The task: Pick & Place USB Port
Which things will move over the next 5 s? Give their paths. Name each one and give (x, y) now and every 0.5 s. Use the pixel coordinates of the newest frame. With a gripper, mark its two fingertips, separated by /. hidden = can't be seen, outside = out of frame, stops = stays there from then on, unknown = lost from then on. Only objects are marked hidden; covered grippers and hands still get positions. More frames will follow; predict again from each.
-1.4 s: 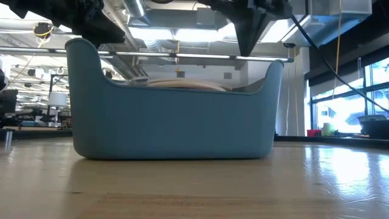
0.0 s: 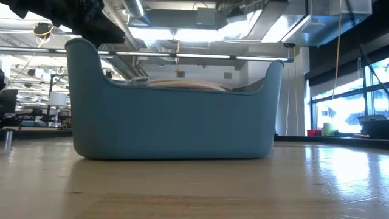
robot's left gripper: (125, 40)/(124, 35) (124, 41)/(124, 36) (124, 41)/(124, 36) (124, 41)/(124, 36) (124, 41)/(124, 36) (124, 41)/(124, 36) (124, 41)/(124, 36) (124, 41)/(124, 36) (124, 41)/(124, 36) (124, 41)/(124, 36) (122, 26)/(121, 22)
robot's right gripper: outside outside outside (233, 9)/(233, 9) (264, 59)/(264, 60) (284, 85)/(284, 86) (299, 64)/(298, 65) (320, 48)/(319, 49) (321, 45)/(319, 46) stops

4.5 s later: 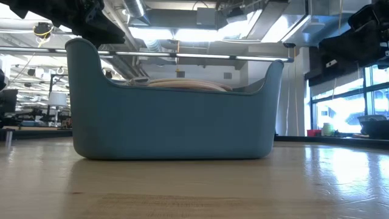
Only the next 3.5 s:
robot's left gripper: (124, 41)/(124, 36) (122, 26)/(121, 22) (98, 10)/(93, 7) (95, 47)/(90, 44) stops

